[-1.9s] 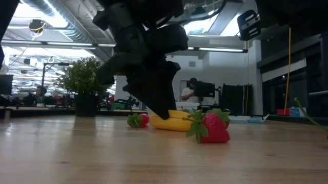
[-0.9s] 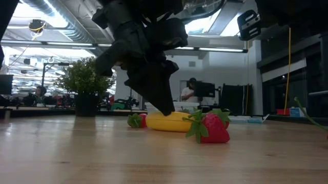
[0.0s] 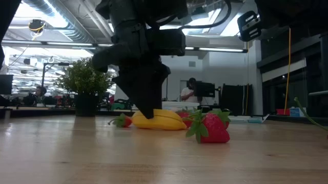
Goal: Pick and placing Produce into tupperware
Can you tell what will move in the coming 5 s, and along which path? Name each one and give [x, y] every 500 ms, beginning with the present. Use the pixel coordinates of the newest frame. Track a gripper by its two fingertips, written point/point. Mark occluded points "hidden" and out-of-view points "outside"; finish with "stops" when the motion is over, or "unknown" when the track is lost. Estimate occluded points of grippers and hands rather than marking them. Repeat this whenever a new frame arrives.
yellow toy banana bunch: [159, 120] [160, 119] [163, 119] [162, 120] [156, 91] [141, 55] [124, 47] [120, 41] [124, 35] [133, 43] [146, 55]
small leafy strawberry: [123, 121] [121, 121] [121, 121] [121, 121] [115, 120] [111, 120] stops
robot's left gripper: [157, 113]/[148, 116] [157, 118]/[149, 123] [155, 132]/[148, 138] [153, 129]/[148, 133] [148, 100]/[143, 102] [140, 54]/[135, 53] [121, 57]/[116, 53] [123, 49]/[117, 44] [128, 35]/[122, 29] [135, 45]/[132, 41] [151, 59]/[150, 56]
robot's right gripper: outside outside outside [260, 1]/[258, 3] [260, 7]/[258, 8] [259, 12]/[257, 14] [269, 2]/[267, 4] outside outside [260, 2]/[258, 3] [257, 2]/[255, 4]

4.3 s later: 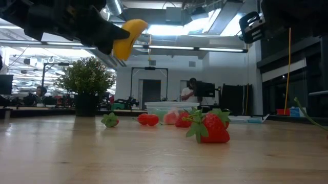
yellow toy banana bunch: [128, 38] [141, 50] [154, 62] [167, 74] [168, 85] [170, 97] [167, 103] [163, 109] [162, 109] [161, 104] [161, 99]
clear plastic container: [172, 112] [172, 112] [172, 112] [172, 112] [172, 112] [172, 112] [168, 112] [165, 112] stops
green toy produce: [161, 116] [161, 116] [161, 116] [161, 116] [161, 116] [161, 116] [156, 115] [151, 114] stops
robot's left gripper: [133, 42]/[130, 37] [140, 54]/[139, 50] [164, 72]/[163, 70] [167, 77]/[167, 76] [164, 91]/[163, 92] [169, 100]/[168, 101] [166, 109]/[163, 111] [159, 112]/[155, 114] [162, 107]/[155, 113] [162, 103]/[157, 107] [160, 99]/[157, 102]
robot's right gripper: outside [257, 2]/[255, 4] [258, 5]/[256, 7] [260, 14]/[258, 15] stops

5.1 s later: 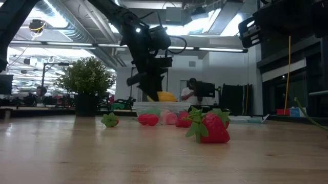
yellow toy banana bunch: [161, 98] [161, 98] [163, 97] [163, 97] [163, 97] [163, 97] [163, 95] [163, 89] [161, 86] [154, 90] [147, 104]
robot's left gripper: [161, 99]/[157, 101] [160, 99]/[157, 101] [162, 98]/[159, 101] [162, 98]/[159, 101] [162, 98]/[159, 101] [162, 98]/[158, 101] [161, 99]/[157, 101] [166, 89]/[163, 91] [161, 86]/[159, 87] stops
robot's right gripper: [255, 17]/[253, 18] [250, 20]/[248, 21] [208, 58]/[208, 58] [168, 76]/[168, 76] [163, 94]/[163, 94] [161, 85]/[161, 85] [163, 92]/[163, 92] [164, 97]/[164, 97] [161, 93]/[161, 93] [159, 78]/[159, 78] [158, 74]/[158, 74]

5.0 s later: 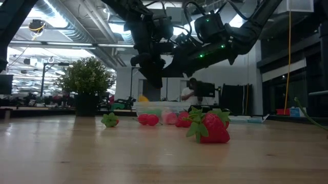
yellow toy banana bunch: [147, 104] [147, 112] stops
robot's left gripper: [161, 87]/[157, 88] [152, 88]/[150, 86] [162, 62]/[158, 57] [146, 46]/[141, 41] [120, 33]/[113, 27] [106, 33]/[95, 25] [107, 35]/[97, 26] [104, 37]/[98, 32] [121, 51]/[115, 47] [126, 48]/[119, 46] [112, 40]/[101, 35]
robot's right gripper: [158, 74]/[158, 74] [157, 74]/[157, 74] [182, 57]/[182, 57] [208, 31]/[208, 31] [222, 25]/[222, 25] [235, 26]/[234, 26] [238, 33]/[237, 34] [250, 29]/[249, 30] [264, 31]/[263, 31] [287, 38]/[286, 39] outside

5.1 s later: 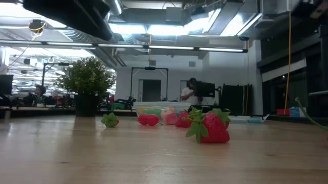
red cherry with long green stem: [327, 135] [327, 135] [327, 135] [327, 135] [327, 135] [327, 135] [327, 135] [325, 135] [322, 118] [305, 65] [282, 18]
robot's left gripper: [108, 37]/[97, 33] [106, 38]/[94, 34] [106, 38]/[94, 34] [107, 38]/[95, 34] [107, 38]/[95, 34] [106, 39]/[94, 35] [106, 39]/[94, 35] [106, 39]/[94, 35] [101, 48]/[88, 45] stops
robot's right gripper: outside outside outside outside outside outside outside/[326, 144] outside/[326, 147] outside [301, 70]/[299, 72] [272, 10]/[271, 12]

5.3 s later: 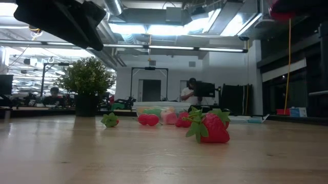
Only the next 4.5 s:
red cherry with long green stem: [281, 9] [281, 27] [270, 33] [231, 50] [191, 78] [177, 79] [176, 85] [174, 91] [173, 97] [175, 102]
robot's left gripper: [100, 48]/[87, 46] [106, 50]/[94, 48] [115, 56]/[107, 55] [120, 78]/[114, 79] [131, 72]/[127, 71] [121, 54]/[119, 53] [121, 55]/[120, 55] stops
robot's right gripper: [274, 15]/[273, 19] [272, 30]/[271, 34] [260, 31]/[259, 34] [215, 59]/[216, 59] [182, 78]/[183, 78] [173, 81]/[174, 81] [174, 82]/[175, 82] [170, 90]/[171, 90] [173, 101]/[174, 101] [174, 102]/[175, 103]

